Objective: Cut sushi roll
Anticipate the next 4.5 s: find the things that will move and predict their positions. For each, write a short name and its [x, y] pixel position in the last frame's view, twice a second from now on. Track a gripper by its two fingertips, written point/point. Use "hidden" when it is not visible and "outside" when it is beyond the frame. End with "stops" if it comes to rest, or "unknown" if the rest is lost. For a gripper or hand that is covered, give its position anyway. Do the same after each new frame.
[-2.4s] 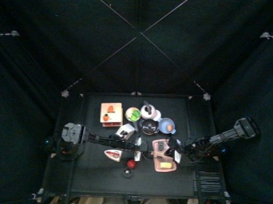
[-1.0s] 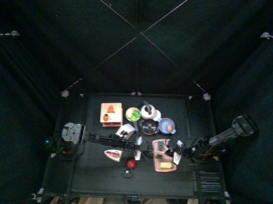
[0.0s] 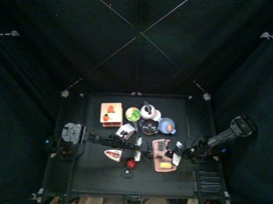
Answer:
robot's left gripper: [152, 149]/[152, 155] [152, 149]/[152, 155] [152, 149]/[151, 155] [152, 150]/[151, 156] [152, 150]/[151, 156] [152, 150]/[151, 157] [152, 151]/[151, 158] [152, 153]/[150, 159] [152, 153]/[150, 160] [151, 156]/[149, 163]

